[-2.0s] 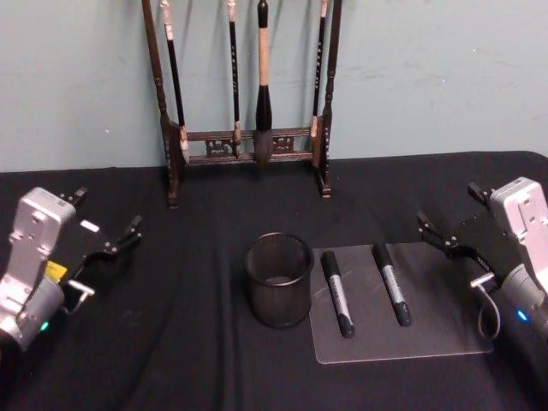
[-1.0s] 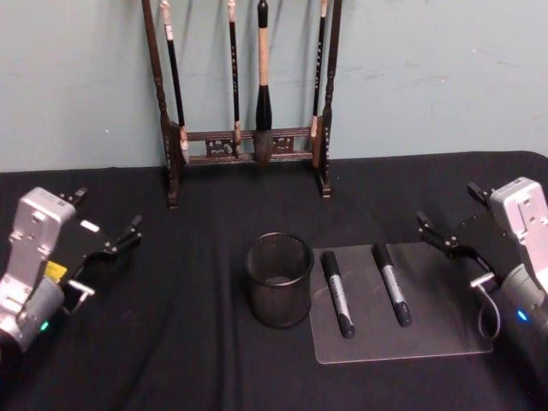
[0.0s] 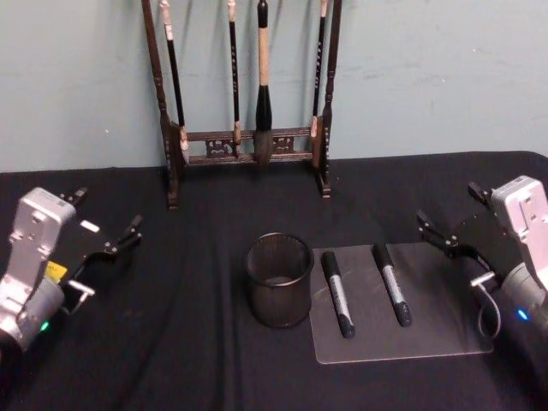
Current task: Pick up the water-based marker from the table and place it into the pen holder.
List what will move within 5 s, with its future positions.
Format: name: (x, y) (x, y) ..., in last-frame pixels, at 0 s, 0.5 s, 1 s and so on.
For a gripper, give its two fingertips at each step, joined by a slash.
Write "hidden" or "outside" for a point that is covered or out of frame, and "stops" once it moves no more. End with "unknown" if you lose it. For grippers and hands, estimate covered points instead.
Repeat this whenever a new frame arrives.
robot's right gripper: (424, 216)/(472, 189) (414, 215)/(461, 190) (395, 219)/(441, 196) (378, 236)/(421, 214) (369, 254)/(411, 234) (369, 264)/(411, 244) (367, 272)/(409, 252) (366, 279)/(407, 259) (366, 279)/(406, 260) (376, 273)/(396, 264) (382, 271)/(392, 266)

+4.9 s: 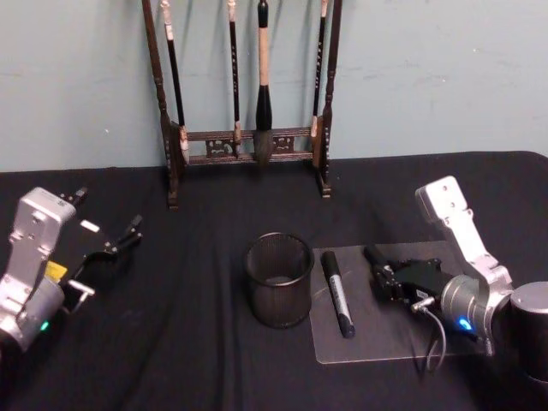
black marker with white label: (392, 283) (392, 259) (389, 218) (355, 194) (311, 183) (271, 188) (259, 209) (267, 233) (276, 256) (278, 270) (273, 271)
robot's right gripper: (382, 271)/(392, 266) (380, 248)/(390, 243) (375, 204)/(385, 198) (344, 181)/(354, 174) (299, 171)/(309, 163) (254, 176)/(263, 167) (240, 199)/(248, 190) (241, 212)/(250, 203) (240, 213)/(251, 202) (230, 221)/(259, 193) (228, 225)/(263, 190)

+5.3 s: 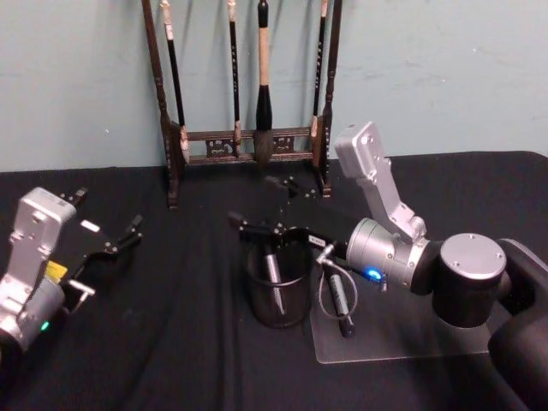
robot's right gripper: (234, 218)/(270, 183) (276, 187)/(315, 156) (317, 197)/(357, 170) (328, 236)/(368, 210) (322, 260)/(361, 233) (319, 276)/(356, 248) (318, 282)/(355, 255) (317, 286)/(354, 260) (318, 287)/(355, 261) (323, 283)/(349, 264) (332, 277)/(341, 270)

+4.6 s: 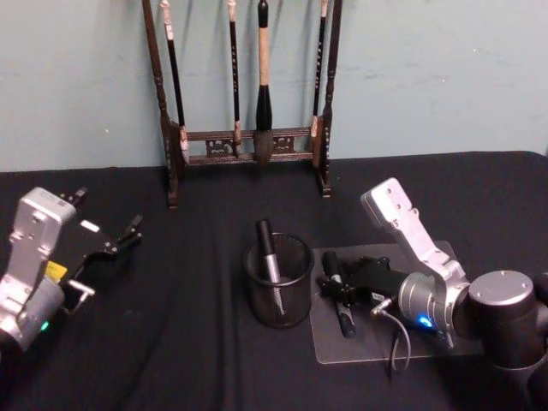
black marker with white label: (339, 294) (345, 290) (346, 273) (350, 222) (324, 201) (297, 186) (273, 195) (261, 208) (260, 212) (264, 242) (267, 261)
robot's right gripper: (324, 281)/(347, 265) (332, 277)/(341, 270) (332, 267)/(341, 261) (333, 208)/(343, 202) (316, 173)/(327, 167) (281, 168)/(291, 161) (253, 181)/(263, 174) (243, 194)/(253, 186) (241, 199)/(251, 191) (234, 202)/(256, 186) (226, 210)/(265, 180)

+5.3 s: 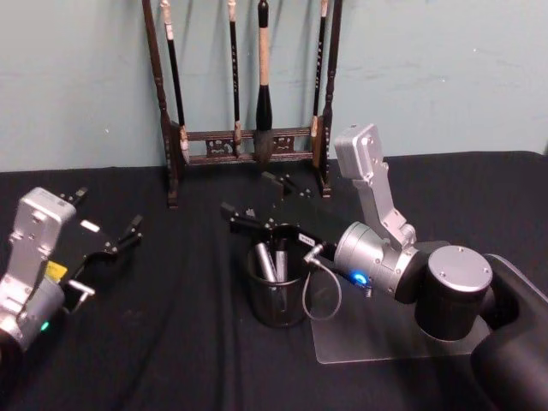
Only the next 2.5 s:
robot's right gripper: (226, 210)/(265, 180) (242, 189)/(282, 160) (302, 151)/(346, 127) (344, 163)/(389, 141) (358, 193)/(403, 172) (356, 203)/(400, 182)

